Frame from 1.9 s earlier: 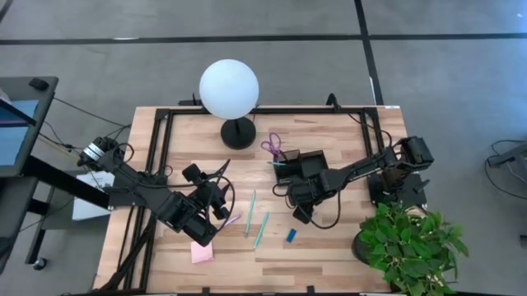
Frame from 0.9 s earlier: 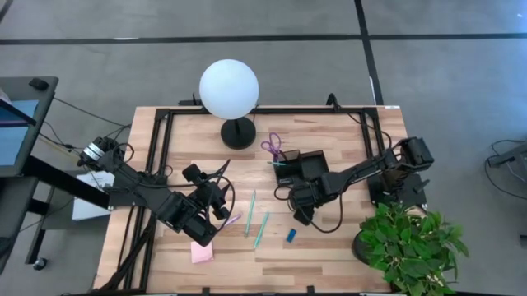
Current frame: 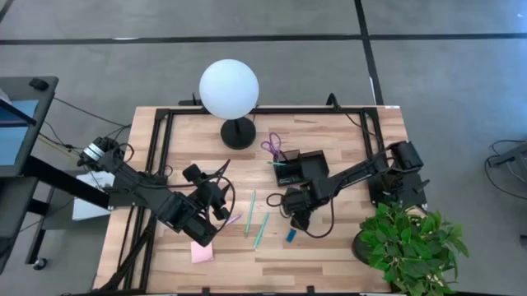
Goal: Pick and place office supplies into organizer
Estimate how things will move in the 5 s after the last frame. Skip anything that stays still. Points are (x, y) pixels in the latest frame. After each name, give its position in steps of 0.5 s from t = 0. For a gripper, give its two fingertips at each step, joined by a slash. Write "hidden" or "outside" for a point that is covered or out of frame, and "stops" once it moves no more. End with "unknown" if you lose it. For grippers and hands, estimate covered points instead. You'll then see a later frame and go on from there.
robot's left gripper: (222, 172)/(230, 183) (222, 172)/(230, 183) (222, 172)/(229, 183) (222, 175)/(229, 186) (222, 176)/(229, 187) (221, 181)/(228, 191) (222, 187)/(229, 197) (205, 179)/(212, 189) (220, 207)/(224, 217) (226, 219)/(230, 229) (218, 223)/(222, 232)
robot's right gripper: (300, 211)/(302, 205) (290, 175)/(294, 169) (289, 173)/(292, 166) (285, 173)/(286, 165) (283, 174)/(285, 164) (278, 182)/(280, 173) (280, 151)/(282, 141) (280, 157)/(282, 148) (274, 162)/(276, 153) stops

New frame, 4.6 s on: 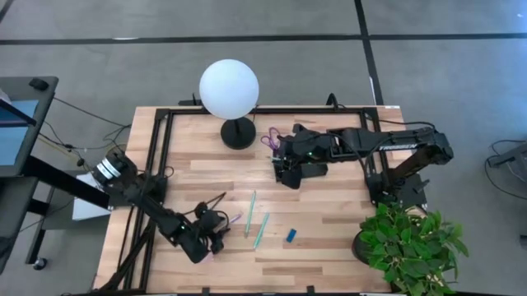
pink pen: (228, 223) (228, 223) (228, 223) (228, 223) (228, 222) (228, 213) (238, 191) (249, 169) hidden hidden hidden
robot's left gripper: (225, 219)/(230, 229) (215, 225)/(220, 235) (214, 223)/(218, 232) (217, 218)/(222, 227) (218, 216)/(223, 223) (221, 217)/(221, 218) (228, 207)/(229, 208) (244, 168)/(244, 170) (265, 145)/(265, 147) (275, 151)/(275, 152) (277, 147)/(277, 152)
robot's right gripper: (273, 162)/(275, 153) (273, 162)/(275, 153) (273, 162)/(275, 154) (273, 162)/(275, 154) (273, 162)/(275, 154) (273, 162)/(274, 153) (275, 163)/(276, 154) (289, 172)/(292, 164) (324, 158)/(329, 151) (330, 168)/(335, 161) (331, 169)/(336, 163)

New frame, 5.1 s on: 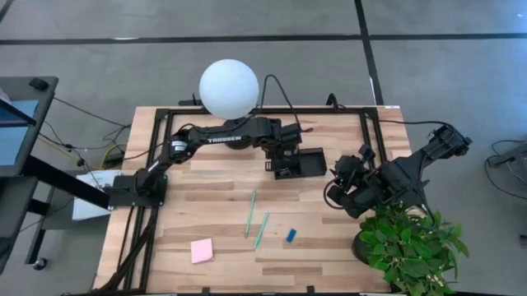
mint green pencil: (250, 214) (250, 214) (250, 214) (250, 214) (250, 214) (250, 214) (249, 213) (246, 211) (243, 209) stops
robot's left gripper: (277, 147)/(277, 152) (266, 146)/(268, 152) (230, 171)/(234, 176) (238, 209)/(241, 213) (242, 210)/(245, 214) (256, 219)/(258, 223) (247, 215)/(250, 220) (237, 197)/(239, 202) (222, 206)/(224, 211) stops
robot's right gripper: (331, 169)/(336, 163) (327, 170)/(332, 163) (307, 188)/(311, 181) (299, 189)/(303, 182) (297, 179)/(300, 172) stops

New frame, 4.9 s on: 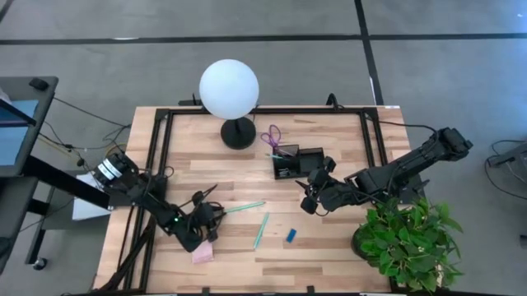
mint green pencil: (242, 207) (242, 206) (242, 206) (241, 203) (241, 201) (242, 200) (243, 199) (244, 196) (246, 201) stops
robot's left gripper: (224, 208)/(226, 213) (229, 205)/(231, 210) (229, 204)/(231, 209) (233, 200)/(234, 205) (225, 197)/(226, 202) (229, 199)/(230, 203) (232, 199)/(233, 203) (235, 200)/(235, 200) (238, 203)/(238, 203) (242, 184)/(242, 184) (231, 200)/(231, 200)
robot's right gripper: (296, 181)/(299, 174) (296, 181)/(299, 174) (288, 163)/(292, 156) (277, 147)/(281, 140) (275, 145)/(278, 138) (273, 156)/(276, 149) (273, 157)/(276, 149) (273, 157)/(276, 150) (272, 163)/(274, 155) (273, 177)/(274, 168) (276, 188)/(277, 180)

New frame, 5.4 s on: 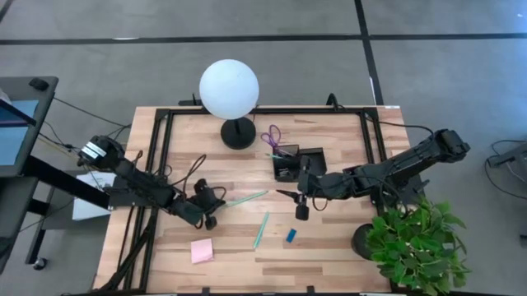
mint green pencil: (246, 199) (246, 199) (246, 199) (246, 199) (246, 199) (246, 199) (247, 193) (253, 192) (258, 159) (270, 154) (275, 153)
green potted plant: (411, 246) (411, 246) (411, 246) (411, 246) (411, 246) (411, 246) (411, 246) (411, 246) (415, 250) (419, 253) (415, 249)
robot's left gripper: (226, 203)/(226, 203) (229, 199)/(231, 205) (228, 200)/(230, 207) (231, 199)/(233, 205) (231, 199)/(234, 206) (231, 198)/(233, 204) (237, 200)/(237, 200) (247, 195)/(247, 196) (246, 162)/(246, 163) (264, 152)/(264, 152) (268, 149)/(268, 150)
robot's right gripper: (277, 190)/(278, 182) (276, 190)/(278, 182) (276, 190)/(277, 182) (276, 190)/(277, 182) (276, 190)/(277, 182) (276, 190)/(277, 182) (278, 191)/(279, 182) (277, 191)/(279, 183) (287, 206)/(287, 198) (297, 216)/(298, 208) (292, 192)/(294, 185)

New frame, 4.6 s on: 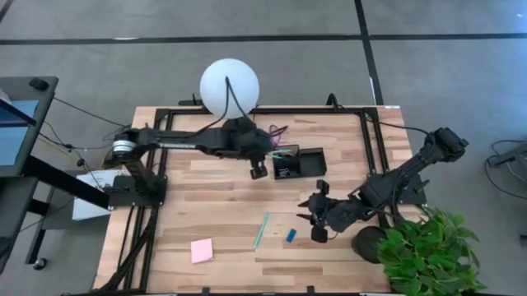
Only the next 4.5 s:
green potted plant: (420, 253) (414, 248) (408, 243) stops
robot's left gripper: (266, 152)/(266, 153) (268, 148)/(268, 150) (268, 149)/(268, 151) (275, 147)/(275, 150) (262, 153)/(262, 158) (241, 170)/(243, 175) (247, 198)/(250, 202) (242, 209)/(245, 213) (230, 214)/(233, 217) (226, 209)/(229, 213)
robot's right gripper: (297, 215)/(298, 207) (292, 183)/(296, 176) (300, 147)/(306, 142) (301, 134)/(307, 129) (299, 135)/(305, 130) (278, 183)/(276, 175) (274, 206)/(271, 199) (267, 227)/(261, 222) stops

